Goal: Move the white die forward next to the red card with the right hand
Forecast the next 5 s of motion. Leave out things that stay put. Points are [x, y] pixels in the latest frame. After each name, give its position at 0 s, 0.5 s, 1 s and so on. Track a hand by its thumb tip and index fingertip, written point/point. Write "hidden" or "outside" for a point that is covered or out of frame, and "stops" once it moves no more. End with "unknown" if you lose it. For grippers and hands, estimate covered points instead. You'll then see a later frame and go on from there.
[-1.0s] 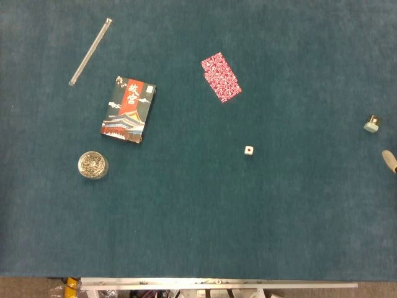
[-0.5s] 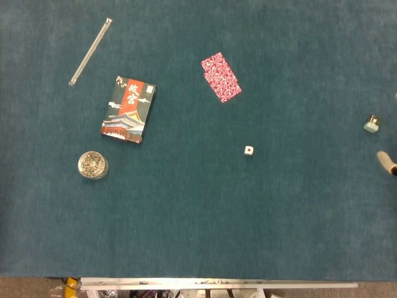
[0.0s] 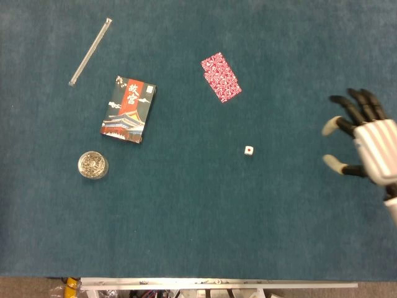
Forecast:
white die: [249, 150] [249, 150] [249, 150] [249, 150] [249, 149] [251, 146] [261, 133] [273, 140] [234, 110] [261, 75] [271, 60]
right robot hand: [325, 158]/[324, 133] [269, 153]/[263, 133] [256, 157]/[248, 139] [250, 158]/[244, 143] [249, 155]/[245, 145] [250, 152]/[247, 143] [258, 138]/[257, 131] [270, 146]/[269, 138] [254, 108]/[247, 55] [263, 117]/[253, 65] [291, 125]/[282, 75]

